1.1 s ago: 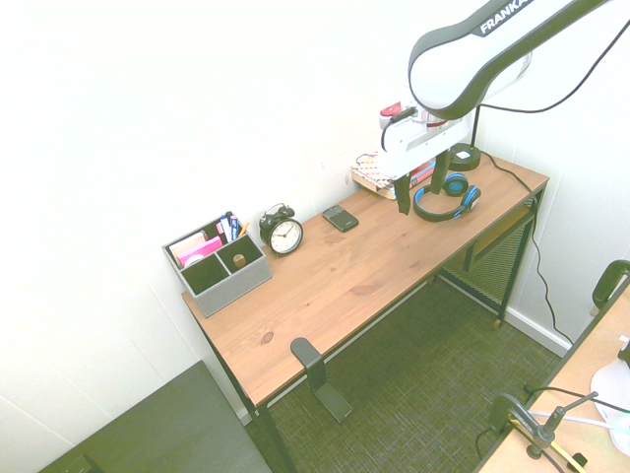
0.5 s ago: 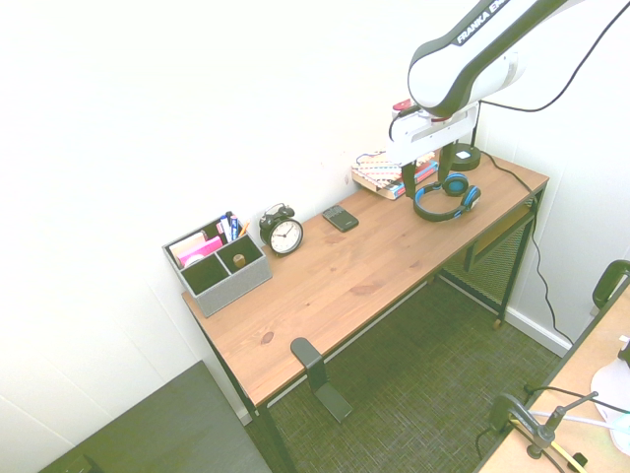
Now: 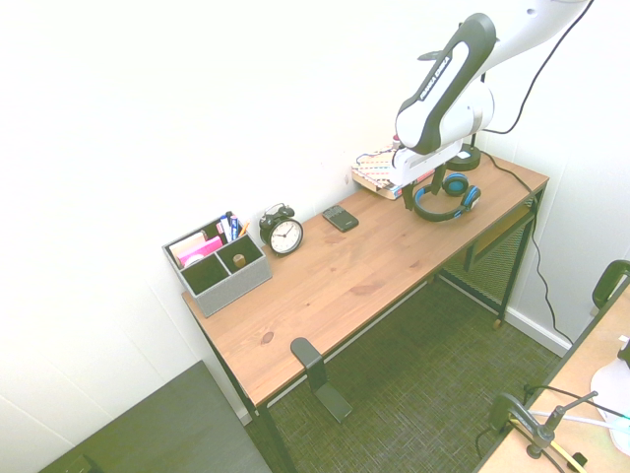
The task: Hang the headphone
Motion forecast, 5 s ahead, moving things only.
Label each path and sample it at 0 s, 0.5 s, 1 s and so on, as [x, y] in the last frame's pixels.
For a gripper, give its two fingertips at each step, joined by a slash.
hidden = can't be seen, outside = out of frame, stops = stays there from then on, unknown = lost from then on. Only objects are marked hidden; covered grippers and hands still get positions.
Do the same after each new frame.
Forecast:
black and blue headphones: [447, 198] [447, 198] [447, 198] [450, 195] [452, 186] [432, 231] [412, 275] [385, 341] [359, 382] [349, 396] [343, 404]
robot gripper: [409, 210]/[434, 195] [408, 216]/[430, 203] [411, 215]/[426, 207] [418, 214]/[423, 210] [421, 200]/[426, 198] [397, 251]/[403, 247] [373, 301]/[379, 297] [345, 367]/[351, 361] [325, 406]/[331, 400] [317, 413]/[326, 405] [310, 394]/[327, 378]

